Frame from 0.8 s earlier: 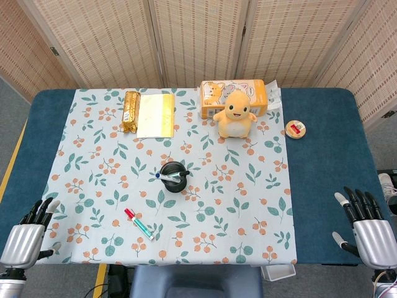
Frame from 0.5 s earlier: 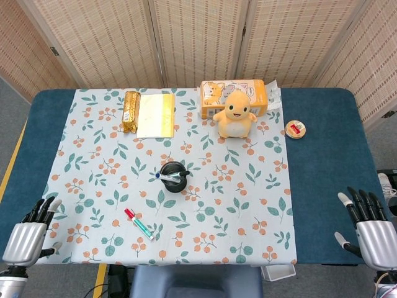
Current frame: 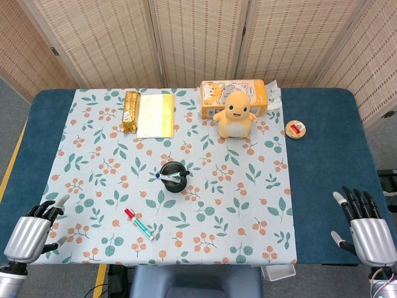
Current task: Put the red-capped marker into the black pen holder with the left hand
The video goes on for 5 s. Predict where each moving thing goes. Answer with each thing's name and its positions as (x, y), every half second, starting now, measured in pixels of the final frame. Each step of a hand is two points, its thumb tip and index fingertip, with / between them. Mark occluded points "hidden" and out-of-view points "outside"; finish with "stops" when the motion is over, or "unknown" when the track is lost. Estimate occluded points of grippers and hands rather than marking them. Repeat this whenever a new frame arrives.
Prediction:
red-capped marker: (139, 224) (139, 224) (139, 224) (139, 224) (139, 224) (139, 224) (139, 224) (141, 223) (142, 212) (152, 188) (172, 174)
left robot hand: (66, 237)/(68, 196) (88, 232)/(91, 208) (105, 227)/(110, 216) (115, 224)/(121, 218) (127, 227)/(136, 221) (140, 232)/(149, 227) (145, 235)/(154, 232) (146, 235)/(155, 231) (148, 222)/(152, 215) (157, 192)/(157, 181) (176, 174)/(174, 162)

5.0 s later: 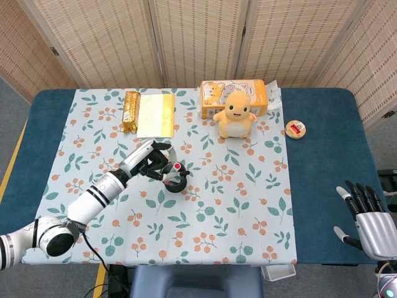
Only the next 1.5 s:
left robot hand: (176, 174)/(174, 162) (182, 171)/(181, 160) (183, 173)/(183, 161) (153, 174)/(156, 145)
right robot hand: (335, 227)/(337, 187) (341, 226)/(345, 186) (344, 227)/(350, 187) (344, 226)/(350, 187)

